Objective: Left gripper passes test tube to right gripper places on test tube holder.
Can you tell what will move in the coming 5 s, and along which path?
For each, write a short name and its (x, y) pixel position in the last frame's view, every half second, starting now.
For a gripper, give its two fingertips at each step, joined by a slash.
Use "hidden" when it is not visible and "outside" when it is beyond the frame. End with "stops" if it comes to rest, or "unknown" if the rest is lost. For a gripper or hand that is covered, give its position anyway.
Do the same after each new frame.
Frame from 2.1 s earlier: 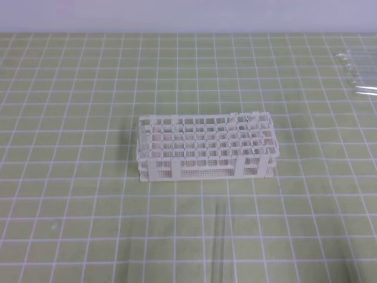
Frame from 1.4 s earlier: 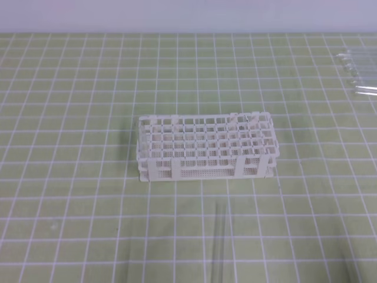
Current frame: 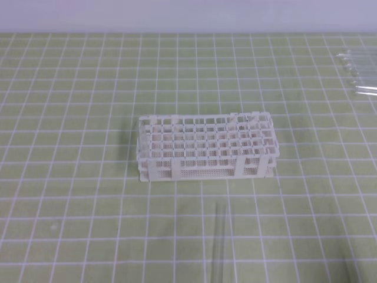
left gripper: outside outside outside outside (194, 274)/(223, 277) (210, 277)/(240, 282) (201, 281)/(232, 282) (201, 281)/(230, 282) (211, 279)/(224, 282) (199, 274)/(211, 281) (186, 269)/(198, 280)

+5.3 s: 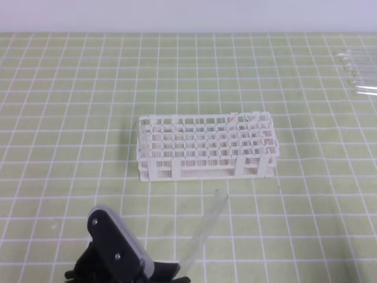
clear glass test tube: (201, 235) (206, 239) (217, 237) (232, 240) (249, 247) (268, 247) (291, 236) (314, 220) (326, 210) (332, 207) (337, 204)
left gripper: (179, 267)/(190, 279) (183, 269)/(193, 282) (194, 265)/(204, 279) (210, 266)/(220, 280) (229, 271)/(238, 282) (248, 271)/(257, 282) (271, 259)/(280, 275) (293, 242)/(303, 259) (305, 234)/(316, 252) (312, 233)/(323, 251) (317, 232)/(328, 250)
right gripper: outside outside outside outside outside outside (324, 206)/(341, 171) (318, 208)/(333, 172) (320, 202)/(334, 172) (323, 195)/(334, 172) (326, 190)/(336, 171)

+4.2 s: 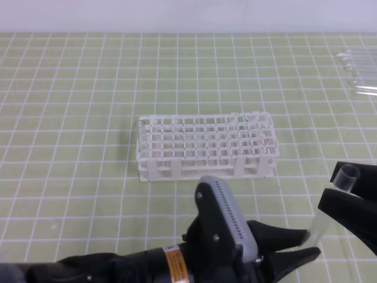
clear glass test tube: (329, 208) (334, 206) (339, 203) (342, 201) (342, 201) (338, 204) (330, 205) (330, 199) (336, 191) stops
left gripper: (309, 233)/(320, 251) (314, 233)/(325, 251) (319, 232)/(330, 250) (323, 232)/(335, 249) (323, 232)/(335, 249) (315, 225)/(334, 252) (277, 201)/(302, 235) (213, 189)/(230, 214) (142, 190)/(143, 200) (77, 247)/(81, 258) (68, 261)/(72, 271)
right gripper: (322, 199)/(333, 173) (324, 193)/(335, 171) (327, 188)/(337, 170) (329, 183)/(338, 169) (329, 183)/(338, 169) (327, 187)/(336, 172) (326, 187)/(335, 172) (329, 181)/(338, 167) (333, 174)/(343, 160) (334, 173)/(344, 159) (334, 171)/(345, 157)

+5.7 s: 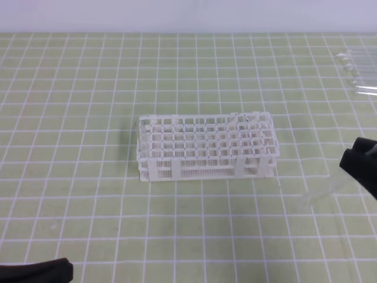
clear glass test tube: (347, 176) (305, 135) (263, 95) (209, 103) (168, 121) (156, 132) (155, 137) (154, 142) (155, 145) (155, 147) (153, 149)
left gripper: (68, 261)/(72, 271) (68, 261)/(72, 271) (68, 261)/(72, 271) outside outside outside outside (1, 248)/(2, 253) outside outside outside
right gripper: (342, 158)/(355, 146) (300, 116)/(313, 105) (258, 73)/(272, 64) (198, 81)/(211, 71) (151, 100)/(162, 90) (137, 113)/(149, 103) (136, 118)/(148, 108) (136, 124)/(147, 113) (138, 127)/(148, 117) (137, 129)/(150, 117) (135, 126)/(151, 110)

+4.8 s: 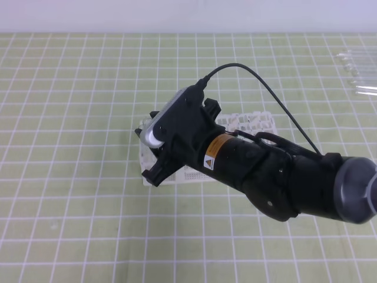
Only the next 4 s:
right gripper: (136, 131)/(151, 114) (136, 125)/(150, 109) (141, 115)/(156, 99) (208, 100)/(219, 85) (313, 85)/(318, 72) (376, 77)/(376, 64) outside outside outside

